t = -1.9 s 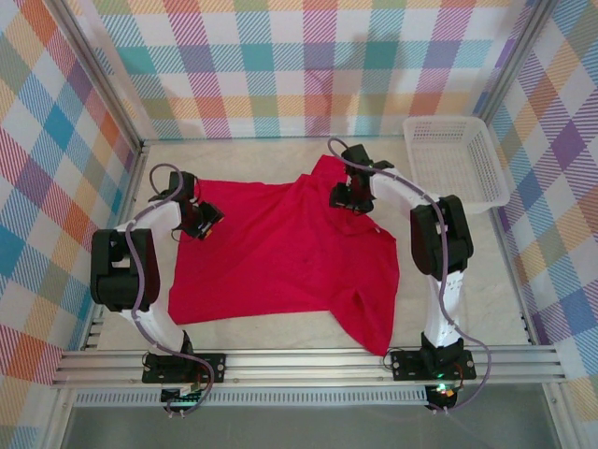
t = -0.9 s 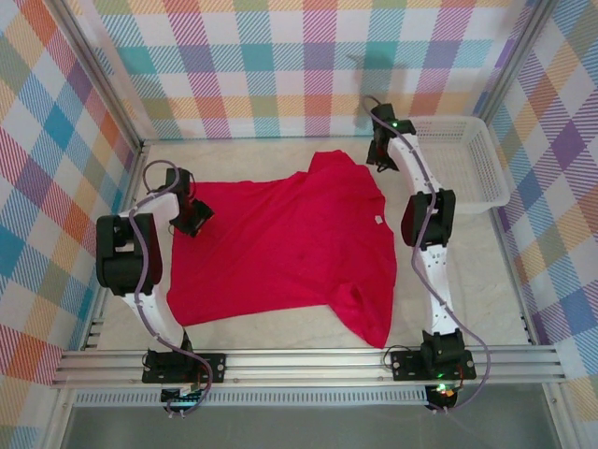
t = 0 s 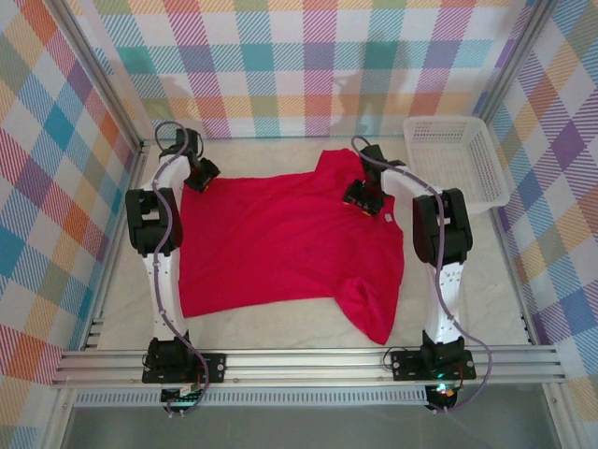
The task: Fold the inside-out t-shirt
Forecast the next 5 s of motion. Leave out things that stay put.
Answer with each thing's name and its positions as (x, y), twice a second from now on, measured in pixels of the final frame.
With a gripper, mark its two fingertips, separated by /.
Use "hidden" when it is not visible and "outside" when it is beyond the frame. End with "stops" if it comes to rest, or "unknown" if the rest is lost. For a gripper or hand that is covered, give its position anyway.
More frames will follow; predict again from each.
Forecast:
red t-shirt: (295, 239) (300, 224) (300, 224) (293, 216) stops
robot's left gripper: (206, 186)/(214, 178) (198, 188)/(208, 179) (199, 241)/(211, 229) (182, 216)/(192, 204) (193, 233)/(205, 221) (195, 246)/(208, 234) (196, 245)/(208, 233) (196, 246)/(208, 235) (196, 247)/(208, 235) (196, 249)/(208, 238) (197, 252)/(209, 241)
robot's right gripper: (349, 202)/(364, 210) (345, 190)/(362, 197) (352, 225)/(370, 231) (351, 212)/(369, 218) (345, 256)/(351, 257) (344, 268)/(356, 271) (341, 266)/(352, 269) (342, 269)/(354, 271) (347, 269)/(348, 270) (344, 265)/(344, 265) (315, 290)/(319, 291)

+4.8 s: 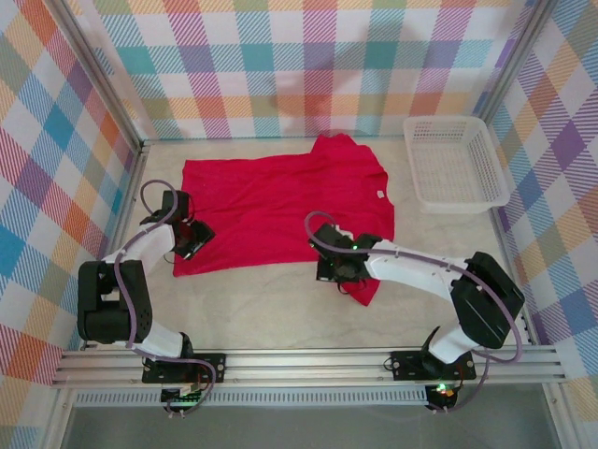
red t-shirt: (291, 212) (291, 212) (291, 213) (292, 220) (294, 225) (294, 225) (292, 217) (288, 210) stops
robot's left gripper: (196, 249)/(208, 238) (197, 251)/(209, 240) (197, 251)/(209, 240) (195, 253)/(207, 242) (193, 251)/(205, 241) (194, 235)/(205, 224) (200, 199)/(211, 189) (195, 190)/(206, 178) (190, 241)/(202, 227) (176, 258)/(186, 242) (168, 265)/(176, 250)
robot's right gripper: (329, 272)/(330, 272) (321, 286)/(338, 287) (330, 273)/(344, 277) (318, 296)/(320, 296) (319, 300)/(340, 301) (349, 232)/(366, 239) (342, 184)/(358, 191) (346, 171)/(360, 179) (323, 225)/(341, 230) (322, 261)/(340, 265) (357, 283)/(372, 287)

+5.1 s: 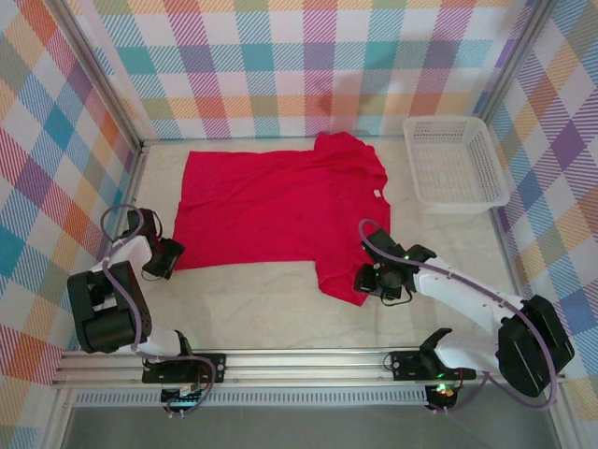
robot's left gripper: (172, 269)/(179, 255) (176, 257)/(178, 253) stops
robot's right gripper: (359, 286)/(375, 290) (360, 300)/(374, 304) (353, 299)/(367, 304) (342, 278)/(356, 279) (348, 281)/(360, 279) (351, 283)/(361, 281) (357, 282)/(357, 282) (346, 279)/(361, 277) (349, 283)/(356, 282) (352, 282)/(353, 282) (354, 277)/(355, 276)

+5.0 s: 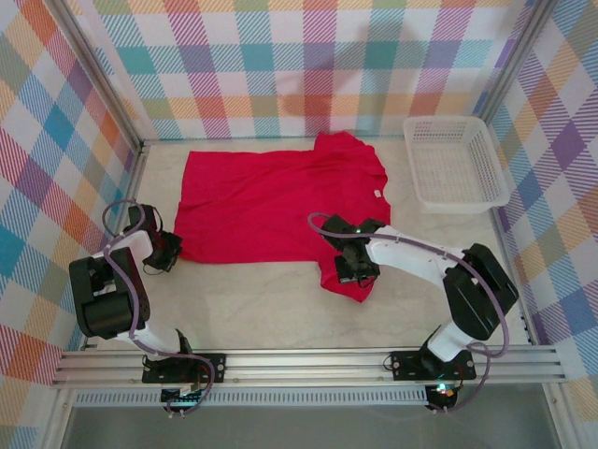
red t-shirt: (288, 210) (288, 210) (288, 210) (288, 210) (287, 204) (283, 213) (278, 227) (273, 240) (292, 265) stops
robot's left gripper: (177, 256)/(178, 254) (177, 256)/(178, 254) (176, 256)/(178, 254) (177, 256)/(177, 255) (174, 250)/(174, 249) (122, 151)/(123, 150) (41, 108)/(41, 107) (101, 123)/(101, 123) (177, 184)/(185, 173) (206, 205)/(218, 191) (213, 201)/(225, 188)
robot's right gripper: (354, 276)/(355, 276) (351, 285)/(363, 283) (356, 288)/(360, 287) (357, 283)/(358, 282) (370, 240)/(371, 240) (401, 138)/(402, 139) (518, 111)/(519, 111) (434, 63)/(436, 63) (364, 128)/(373, 128) (346, 191)/(362, 193) (331, 191)/(346, 194)

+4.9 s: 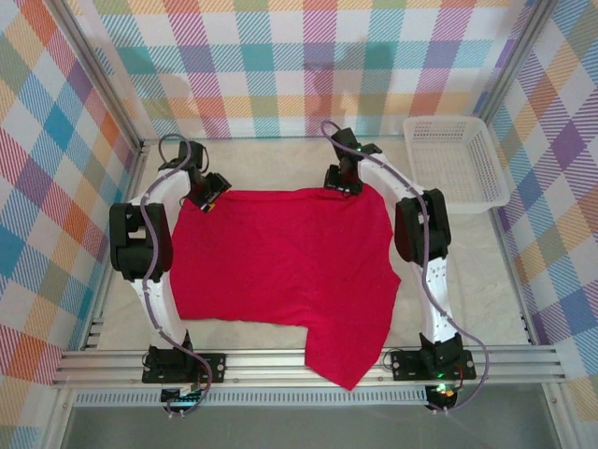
red t-shirt: (292, 266) (292, 266) (292, 266) (292, 265) (292, 264) (292, 258) (291, 251) (288, 234) (287, 227) stops
robot's left gripper: (213, 204)/(225, 191) (209, 199)/(222, 186) (205, 198)/(218, 184) (206, 198)/(218, 185) (206, 200)/(218, 186) (205, 216)/(218, 202) (202, 211)/(213, 196) (202, 187)/(211, 174) (185, 207)/(197, 191) (182, 242)/(193, 225) (167, 255)/(178, 236)
robot's right gripper: (330, 186)/(345, 189) (334, 189)/(341, 191) (334, 186)/(348, 188) (340, 192)/(341, 193) (337, 163)/(338, 163) (326, 166)/(346, 171) (336, 189)/(355, 196) (345, 157)/(360, 166) (336, 159)/(355, 168) (355, 204)/(375, 213) (353, 191)/(374, 198)

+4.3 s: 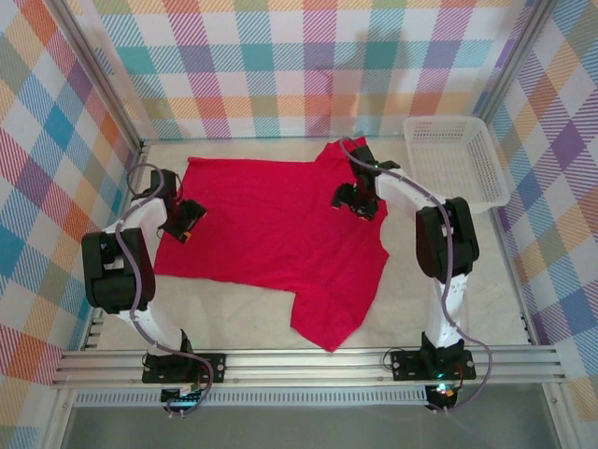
robot's left gripper: (189, 233)/(201, 217) (178, 247)/(189, 229) (165, 262)/(177, 245) (172, 263)/(172, 263) (172, 263)/(172, 263) (169, 261)/(169, 260) (172, 271)/(172, 270) (172, 271)/(172, 271) (172, 274)/(172, 273) (173, 262)/(173, 262) (172, 245)/(173, 245)
robot's right gripper: (339, 205)/(360, 214) (358, 181)/(377, 189) (337, 202)/(360, 208) (347, 289)/(364, 292) (344, 321)/(362, 326) (353, 312)/(354, 312) (353, 315)/(367, 318) (346, 323)/(355, 324) (361, 316)/(362, 317) (362, 246)/(363, 246) (342, 207)/(342, 207)

